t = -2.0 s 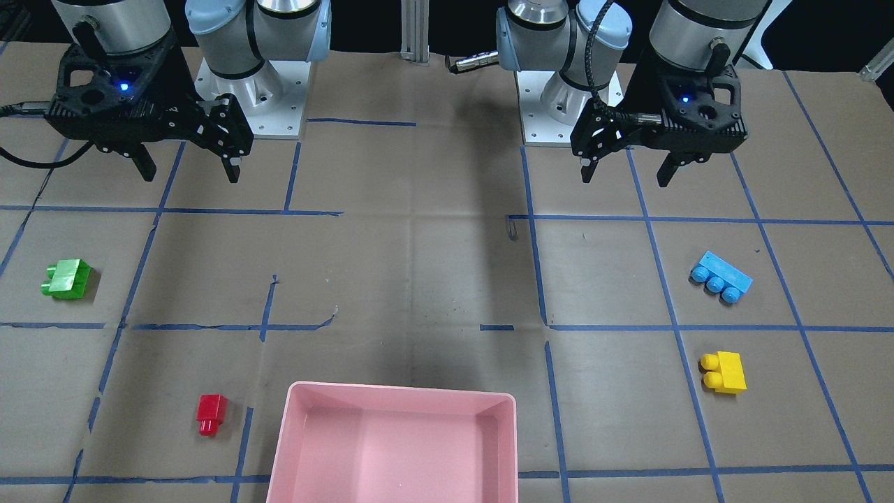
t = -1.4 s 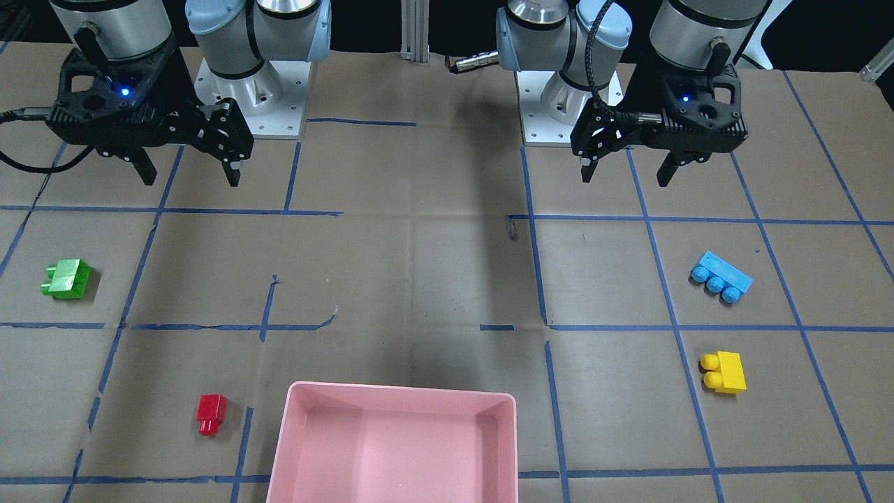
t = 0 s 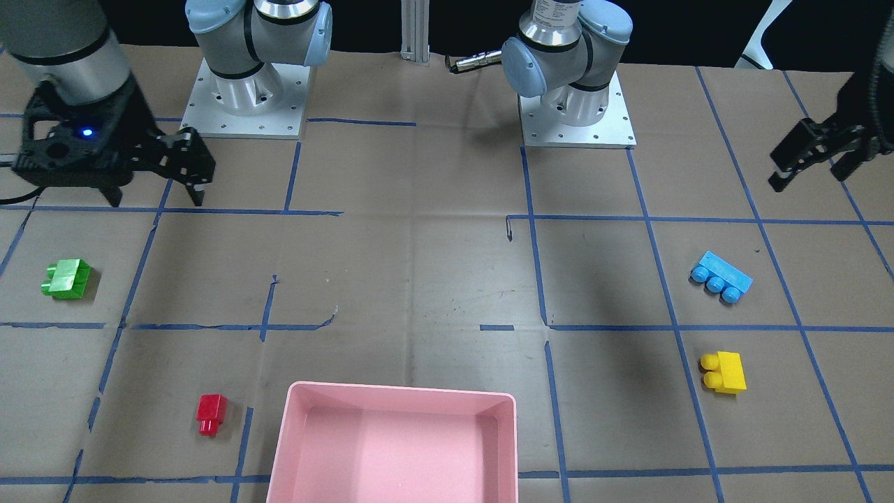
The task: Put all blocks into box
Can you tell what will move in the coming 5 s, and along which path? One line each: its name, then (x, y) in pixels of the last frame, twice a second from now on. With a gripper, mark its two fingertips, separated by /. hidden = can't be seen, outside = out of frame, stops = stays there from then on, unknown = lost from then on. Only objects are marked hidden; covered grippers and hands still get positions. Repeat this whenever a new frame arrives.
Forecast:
green block: (66, 279) (66, 279) (66, 279) (66, 279) (66, 279) (66, 279) (58, 279) (27, 278) (32, 293) (176, 373) (311, 448)
blue block: (721, 277) (721, 277) (721, 277) (721, 277) (721, 277) (721, 277) (721, 277) (721, 277) (724, 277) (741, 277) (762, 275)
robot's left gripper: (847, 177)/(791, 188) (863, 161)/(830, 190) (817, 172)/(802, 210) (775, 210)/(763, 247) (752, 245)/(740, 281) (731, 259)/(718, 294) (728, 265)/(714, 299) (728, 272)/(717, 300) (727, 276)/(718, 299) (727, 280)/(719, 302) (776, 278)/(767, 301)
robot's right gripper: (166, 206)/(92, 207) (84, 221)/(16, 224) (93, 242)/(34, 241) (93, 261)/(40, 259) (88, 276)/(37, 276) (92, 276)/(43, 277) (89, 276)/(55, 277) (63, 275)/(28, 276) (33, 279)/outside (169, 350)/(119, 358) (353, 441)/(304, 447)

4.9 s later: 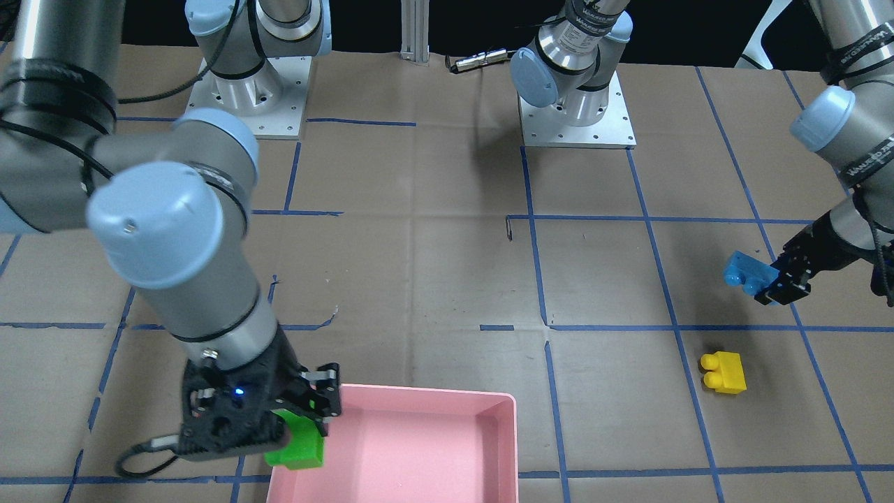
green block: (295, 440) (388, 485) (409, 483) (428, 479) stops
blue block: (754, 277) (797, 270) (737, 301) (675, 334) (570, 392) (462, 452) hidden hidden hidden hidden hidden
red block: hidden (211, 414) (211, 414) (211, 414) (211, 414) (211, 414) (211, 414) (211, 414) (199, 413) (185, 413) (199, 420)
robot's left gripper: (765, 278)/(757, 301) (814, 278)/(795, 298) (776, 278)/(746, 293) (698, 341)/(659, 350) (563, 423)/(517, 427) (479, 469)/(438, 472) (474, 494)/(415, 498) (534, 445)/(459, 449) (678, 362)/(601, 369) (798, 313)/(732, 325) (843, 331)/(789, 342)
robot's right gripper: (325, 428)/(276, 434) (409, 472)/(356, 477) (376, 478)/(296, 486) (230, 423)/(151, 421) (209, 396)/(149, 393) (224, 409)/(168, 407) (227, 422)/(175, 421) (236, 411)/(189, 410) (230, 408)/(199, 408) (204, 414)/(181, 413) (233, 399)/(205, 401)

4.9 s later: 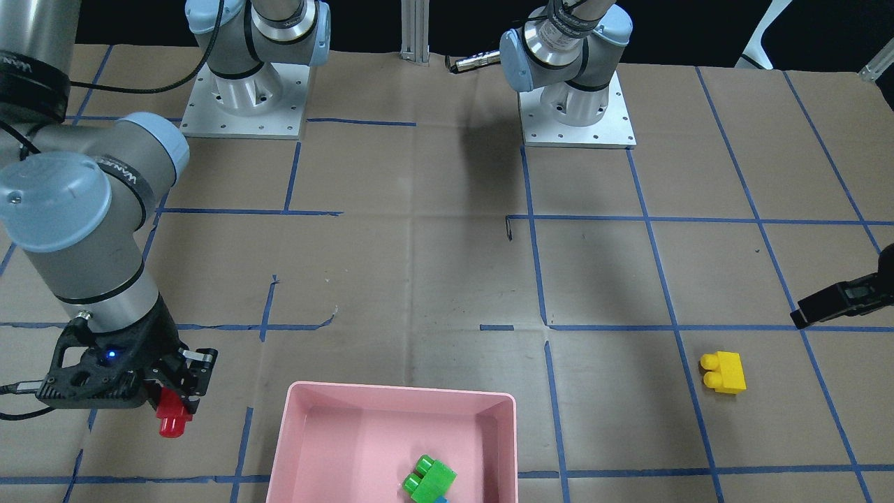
red block: (173, 412) (324, 458) hidden hidden hidden hidden (335, 443) stops
yellow block: (724, 372) (724, 372) (724, 372) (724, 372) (748, 362) (789, 347) (830, 331) (724, 355) (586, 405) (462, 461) hidden
robot's left gripper: (847, 322)/(792, 334) (800, 360)/(749, 365) (764, 375)/(716, 372) (747, 380)/(702, 374) (737, 378)/(706, 373) (764, 377)/(729, 372) (845, 336)/(803, 330) (774, 356)/(733, 359) (567, 401)/(526, 415) (470, 479)/(430, 495) (495, 488)/outside
robot's right gripper: (216, 401)/(188, 402) (361, 446)/(334, 449) (419, 484)/(367, 492) (397, 482)/(318, 491) (317, 376)/(233, 381) (292, 247)/(212, 248) (273, 196)/(206, 194) (268, 186)/(201, 183) (264, 185)/(195, 182) stops

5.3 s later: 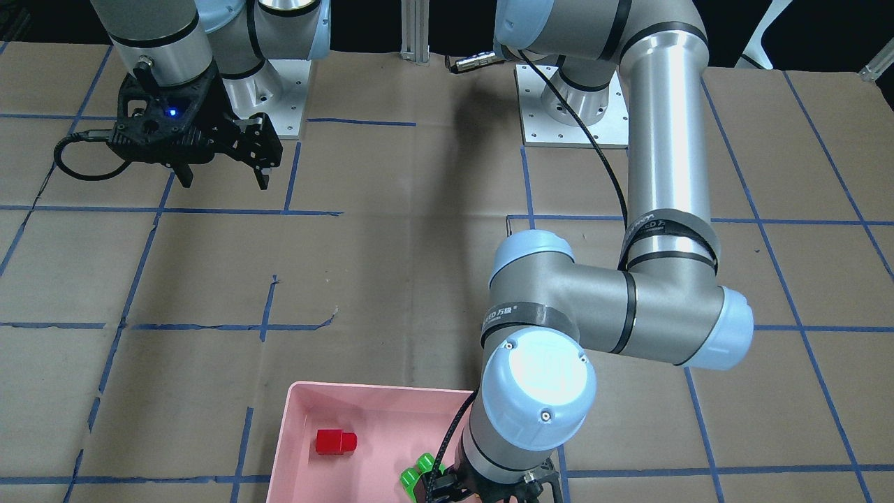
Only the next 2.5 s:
robot's left gripper: (500, 476)/(437, 501) (532, 382)/(463, 400) (596, 258)/(524, 259) (638, 194)/(570, 188) (632, 182)/(566, 175) (634, 185)/(567, 178)
robot's right gripper: (262, 186)/(193, 183) (259, 185)/(189, 182) (249, 184)/(178, 179) (238, 183)/(162, 177) stops

